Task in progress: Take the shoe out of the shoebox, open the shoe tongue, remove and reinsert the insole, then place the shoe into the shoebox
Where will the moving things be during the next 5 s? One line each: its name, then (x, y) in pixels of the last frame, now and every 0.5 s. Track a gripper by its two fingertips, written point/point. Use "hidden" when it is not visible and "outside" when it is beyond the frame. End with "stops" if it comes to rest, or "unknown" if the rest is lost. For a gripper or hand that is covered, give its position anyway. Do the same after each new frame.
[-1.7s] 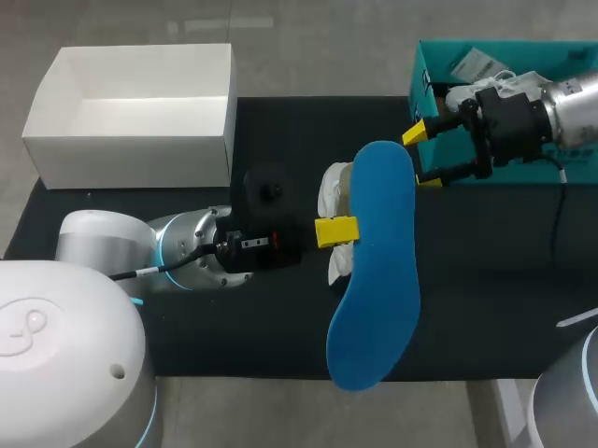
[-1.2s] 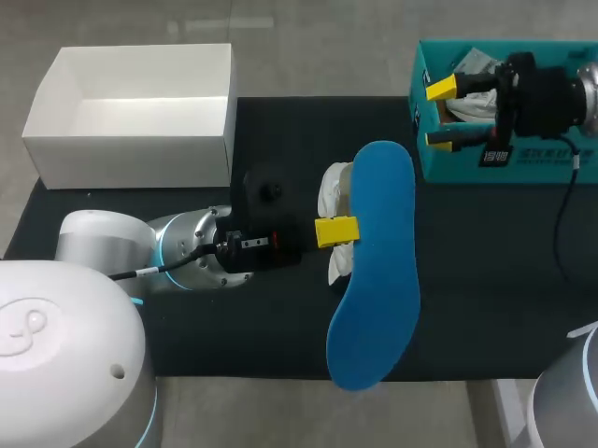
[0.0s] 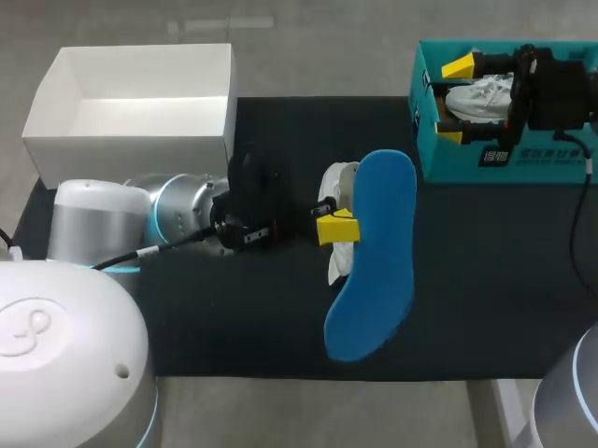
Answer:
blue and black insole: (376, 257) (362, 219) (351, 197) (361, 190) (358, 175) (368, 156) (385, 149) (399, 139) (397, 144) (389, 155) (382, 165)
robot's left gripper: (359, 227)/(359, 227) (343, 202)/(343, 202) (335, 188)/(335, 188) (336, 190)/(336, 190) (335, 184)/(335, 184) (351, 178)/(351, 178) (371, 166)/(371, 166) (386, 160)/(386, 160) (386, 150)/(358, 166) (388, 113)/(328, 140) (400, 81)/(336, 95)
robot's right gripper: (442, 75)/(435, 125) (442, 75)/(436, 125) (442, 75)/(435, 125) (442, 75)/(436, 125) (442, 75)/(436, 125) (431, 79)/(427, 128) (412, 96)/(410, 124) (407, 109)/(407, 112) (405, 115)/(405, 118) (396, 125)/(396, 128) (389, 135)/(389, 138)

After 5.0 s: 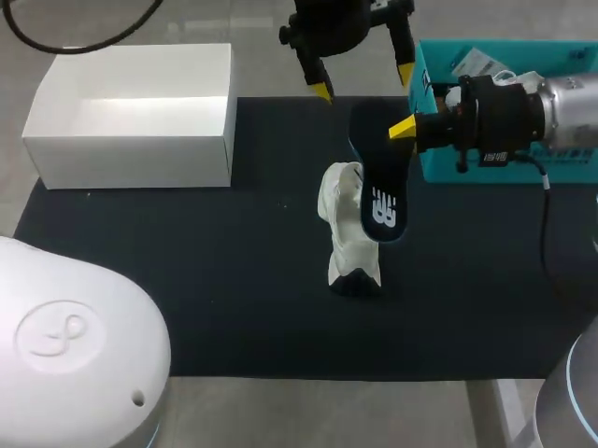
blue and black insole: (382, 165) (377, 165) (375, 166) (377, 166) (379, 167) (385, 164) (390, 161) (389, 157) (389, 153) stops
robot's left gripper: (400, 81)/(336, 95) (405, 74)/(339, 79) (411, 74)/(343, 77) (415, 74)/(347, 79) (414, 56)/(349, 79) (388, 37)/(333, 77) (360, 6)/(326, 68) (344, 51)/(324, 107) (334, 105)/(321, 153) (365, 105)/(363, 143) (393, 109)/(391, 130)
robot's right gripper: (389, 135)/(389, 138) (384, 135)/(384, 138) (379, 135)/(379, 138) (380, 137)/(381, 140) (387, 137)/(387, 140) (394, 131)/(394, 134) (398, 131)/(398, 134) (400, 128)/(400, 130) (402, 117)/(402, 119) (395, 121)/(395, 124) (394, 124)/(394, 127)

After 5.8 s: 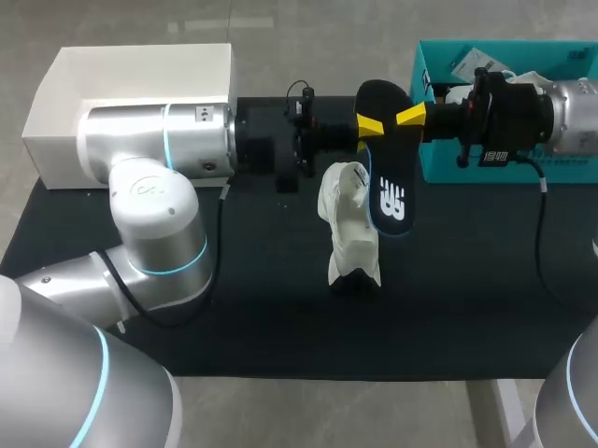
blue and black insole: (389, 153) (383, 156) (375, 162) (364, 172) (355, 179) (355, 178) (355, 181) (364, 207) (354, 231) stops
robot's left gripper: (382, 132)/(382, 133) (380, 132)/(380, 134) (368, 141)/(368, 143) (361, 151)/(361, 152) (348, 157)/(348, 159) (347, 154)/(347, 156) (348, 154)/(348, 156) (349, 184)/(349, 186) (351, 220)/(350, 222) (344, 216)/(343, 217) (352, 232)/(351, 234)
robot's right gripper: (397, 121)/(396, 124) (419, 114)/(418, 143) (437, 101)/(440, 149) (494, 127)/(507, 163) (540, 152)/(561, 188) (546, 157)/(566, 194) stops

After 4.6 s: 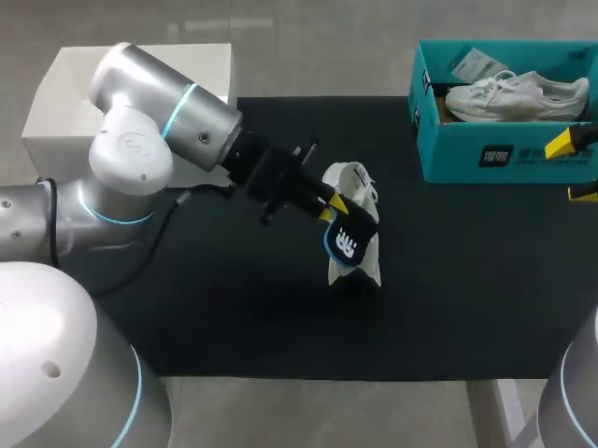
blue and black insole: (352, 230) (355, 235) (359, 240) (361, 241) (360, 232) (360, 228) (359, 231) (359, 232) (358, 226) stops
robot's left gripper: (346, 215)/(345, 216) (355, 236)/(354, 237) (359, 236)/(358, 238) (353, 235)/(352, 237) (354, 226)/(354, 228) (352, 224)/(352, 225) (358, 218)/(355, 226) (358, 218)/(352, 233) (351, 225)/(351, 225) (350, 217)/(350, 217) (356, 213)/(350, 229)

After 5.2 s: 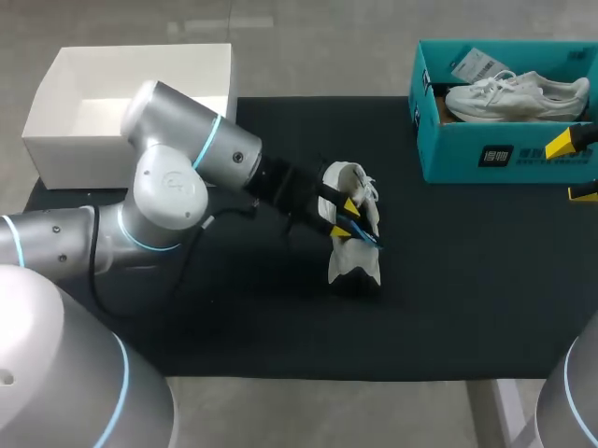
robot's left gripper: (357, 219)/(350, 233) (351, 224)/(351, 224) (347, 222)/(347, 222) (357, 211)/(349, 228) (355, 227)/(350, 236) (354, 227)/(354, 228) (356, 231)/(356, 231) (358, 217)/(349, 232) (351, 233)/(350, 233) (347, 218)/(347, 218) (342, 214)/(342, 214)

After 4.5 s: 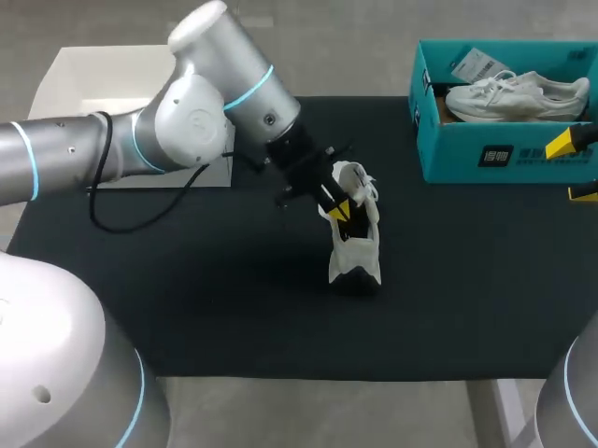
robot's left gripper: (347, 218)/(347, 218) (342, 214)/(342, 214) (358, 236)/(358, 236) (360, 246)/(360, 246) (360, 252)/(360, 252) (355, 254)/(355, 254) (361, 258)/(361, 258) (351, 251)/(351, 251) (358, 235)/(358, 235) (360, 228)/(350, 228) (368, 218)/(333, 221)

